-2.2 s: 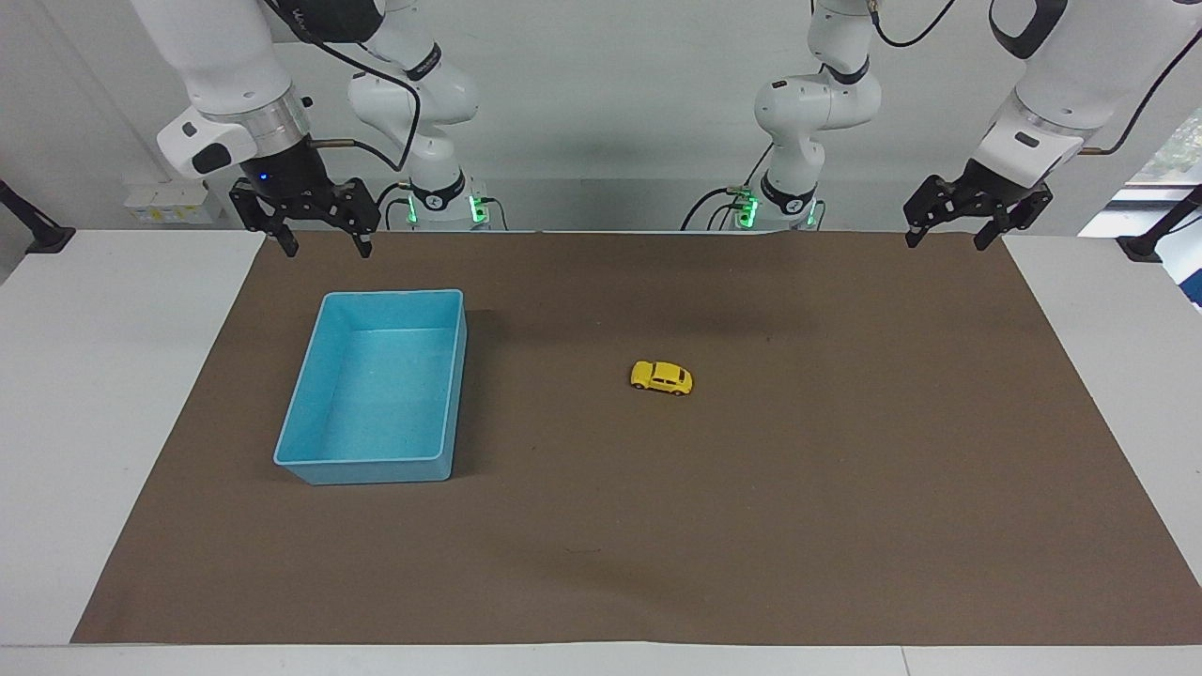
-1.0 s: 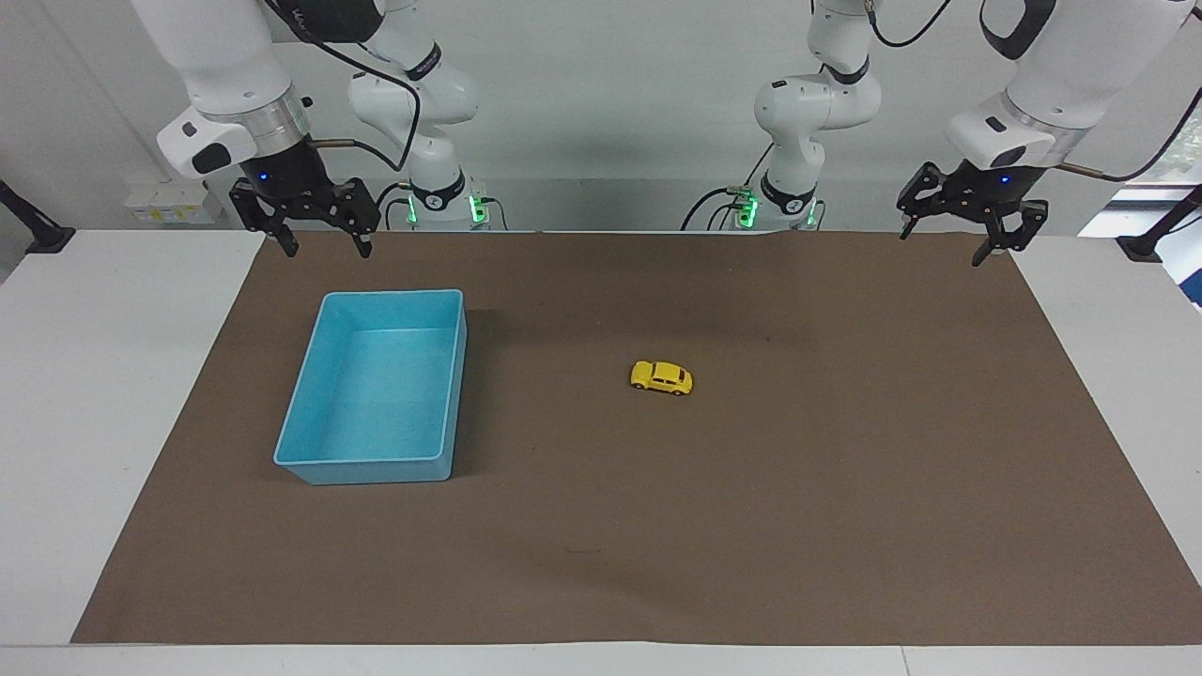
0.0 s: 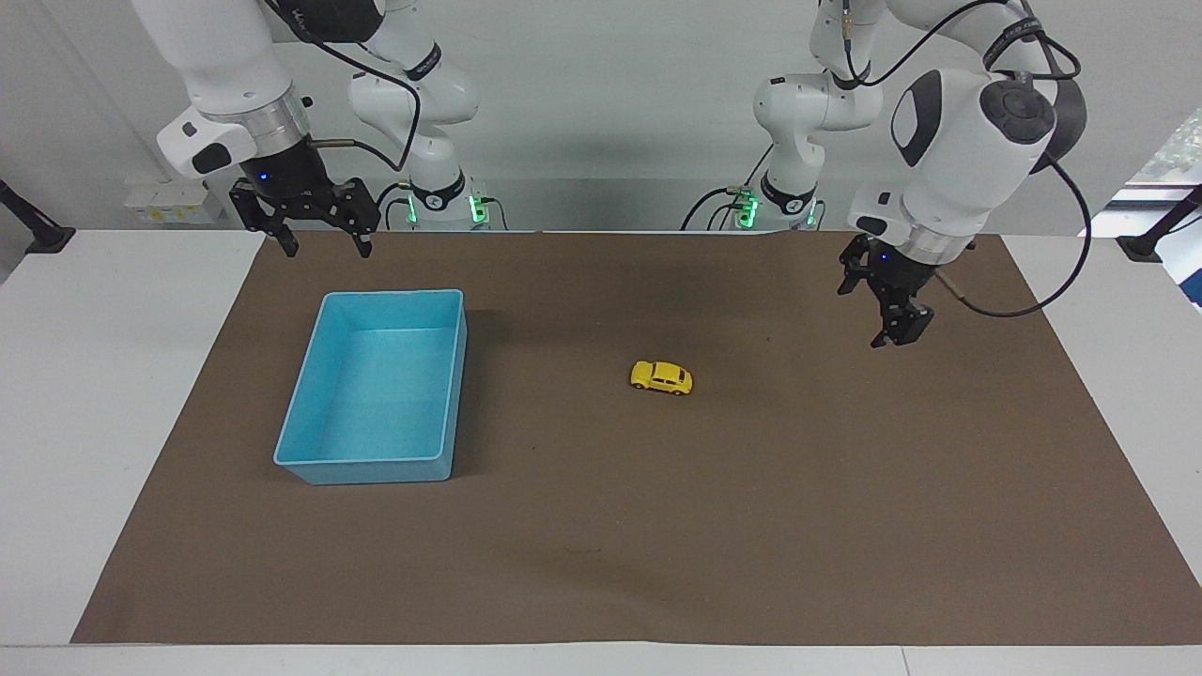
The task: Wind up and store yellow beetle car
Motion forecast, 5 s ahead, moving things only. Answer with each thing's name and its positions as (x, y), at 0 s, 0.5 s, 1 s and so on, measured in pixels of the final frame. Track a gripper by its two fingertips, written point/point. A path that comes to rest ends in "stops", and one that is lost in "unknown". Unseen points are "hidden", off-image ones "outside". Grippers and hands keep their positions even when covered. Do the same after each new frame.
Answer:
yellow beetle toy car: (661, 377) (661, 377) (661, 377) (661, 377) (661, 377) (661, 380) (671, 383) (691, 384) (713, 386) (731, 388) (749, 390)
robot's left gripper: (845, 296)/(877, 344) (754, 352)/(769, 400) (691, 357)/(700, 401) (663, 360)/(669, 402) (660, 362)/(666, 399) (660, 371)/(662, 391) (666, 372)/(669, 392) (690, 375)/(695, 395) (710, 376)/(714, 397) (729, 378)/(733, 399) (751, 380)/(756, 401)

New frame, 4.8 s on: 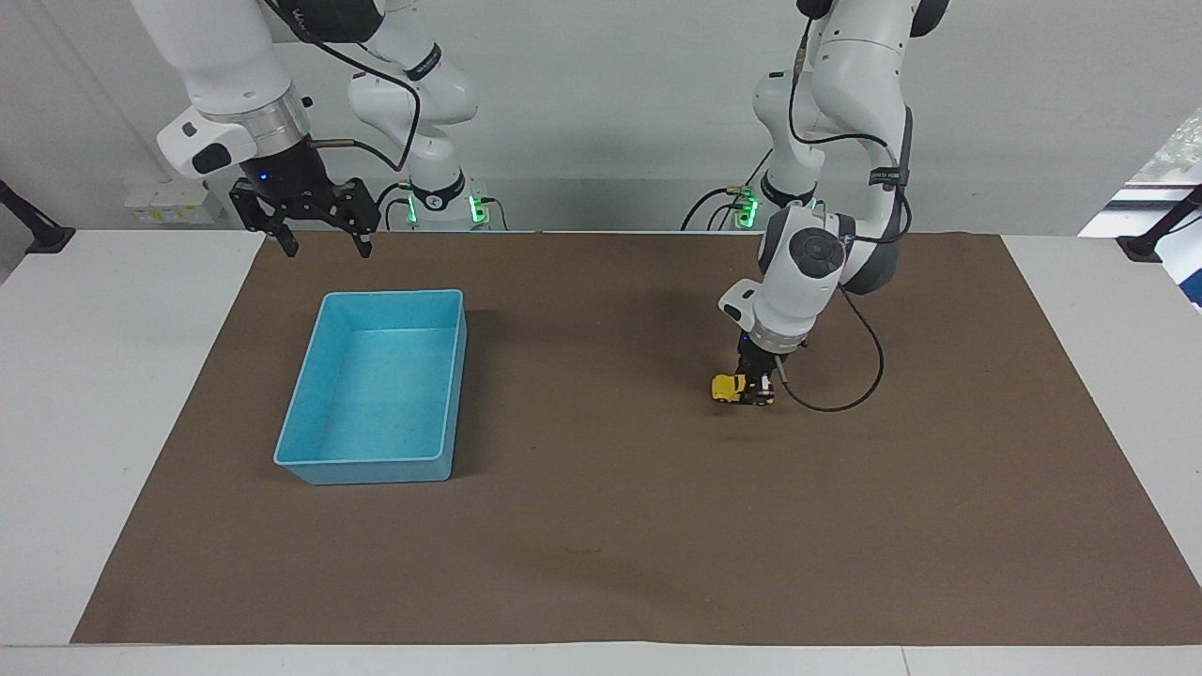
yellow beetle toy car: (742, 389) (761, 392) (758, 390) (651, 381) (532, 370) (492, 368) stops
robot's left gripper: (742, 379)/(746, 400) (762, 382)/(767, 403) (769, 369)/(776, 402) (800, 345)/(829, 388) (857, 346)/(914, 370) (898, 324)/(958, 325) (914, 279)/(974, 276) (922, 240)/(985, 237) stops
robot's right gripper: (296, 251)/(364, 253) (296, 251)/(364, 253) (296, 251)/(364, 253) (296, 251)/(364, 253) (298, 257)/(367, 258) (315, 263)/(386, 252) (347, 265)/(406, 231) (403, 283)/(438, 239) (431, 315)/(451, 269) (465, 337)/(478, 292) (472, 345)/(481, 301)

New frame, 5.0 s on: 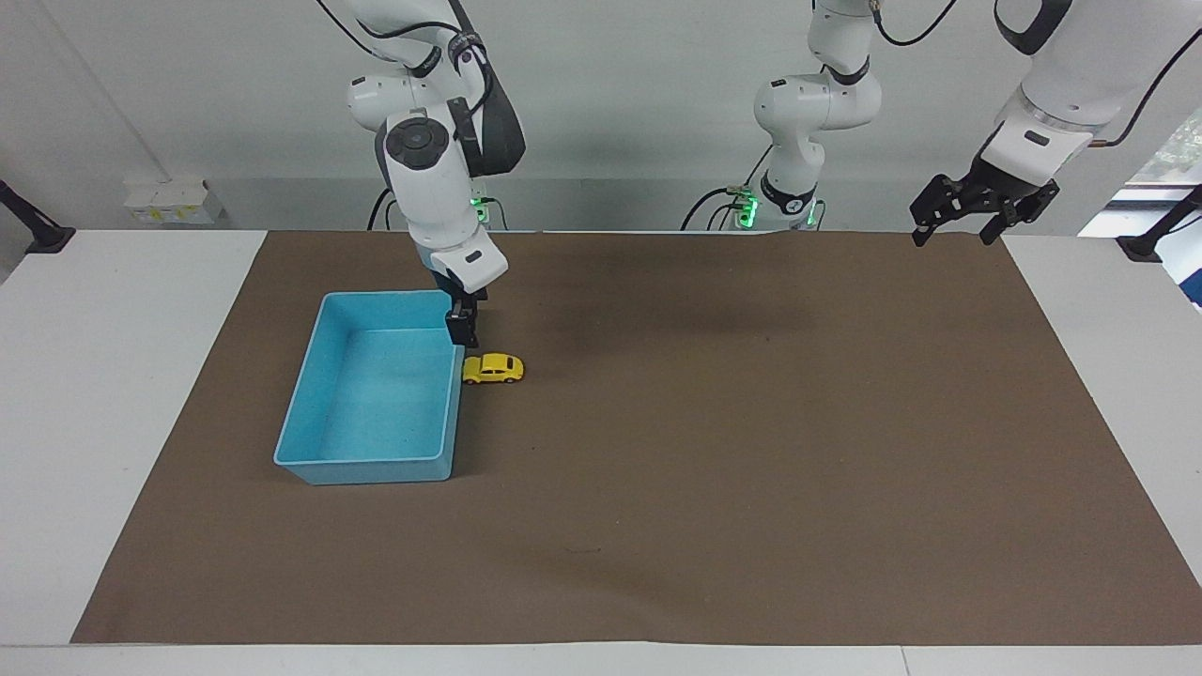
yellow beetle toy car: (492, 368) (492, 368) (492, 368) (492, 368) (493, 370) (500, 373) (520, 379) (493, 351) (420, 345) (389, 344) (384, 357)
robot's right gripper: (472, 345)/(481, 302) (485, 363)/(492, 321) (497, 382)/(502, 342) (498, 384)/(502, 348) (496, 379)/(497, 358) (505, 379)/(505, 360) (523, 386)/(525, 367) (496, 360)/(499, 339) (423, 354)/(424, 331) (394, 350)/(395, 329) (381, 359)/(384, 339)

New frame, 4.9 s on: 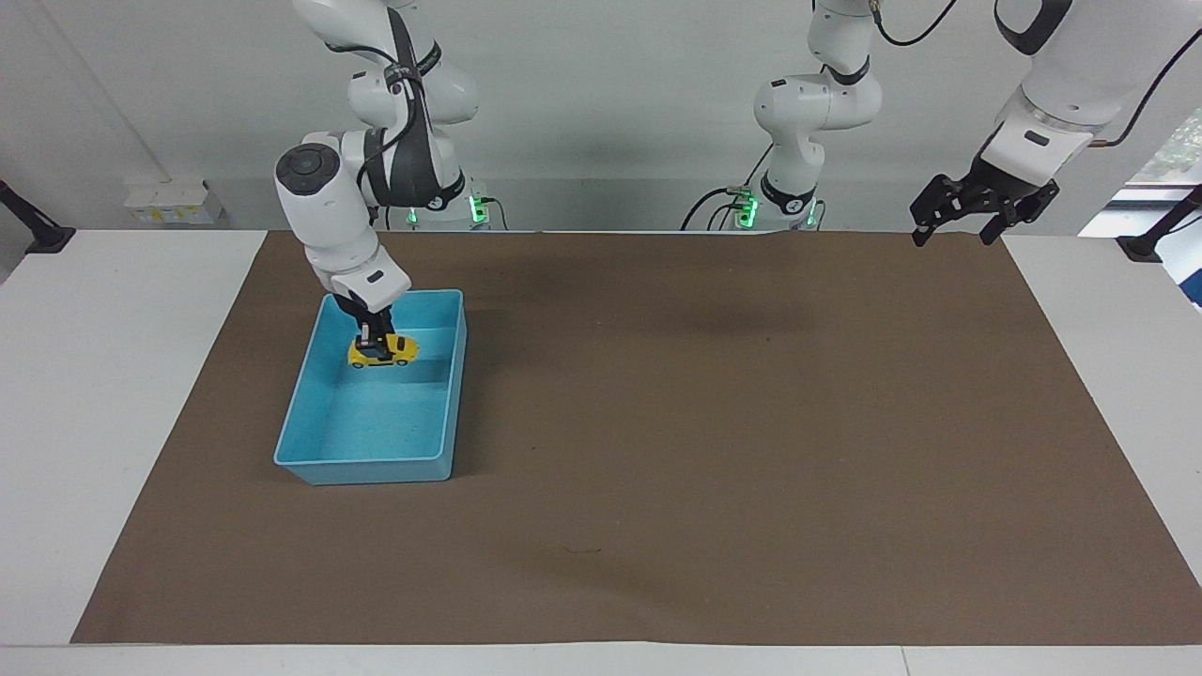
yellow beetle toy car: (383, 351) (385, 374) (391, 387) stops
robot's right gripper: (385, 358)/(387, 338) (386, 379)/(389, 360) (394, 396)/(396, 377) (398, 402)/(402, 368) (384, 377)/(393, 331) (361, 346)/(382, 299) (342, 323)/(377, 278) (329, 300)/(387, 266) (309, 272)/(378, 252) (298, 258)/(369, 251) (276, 248)/(346, 246)

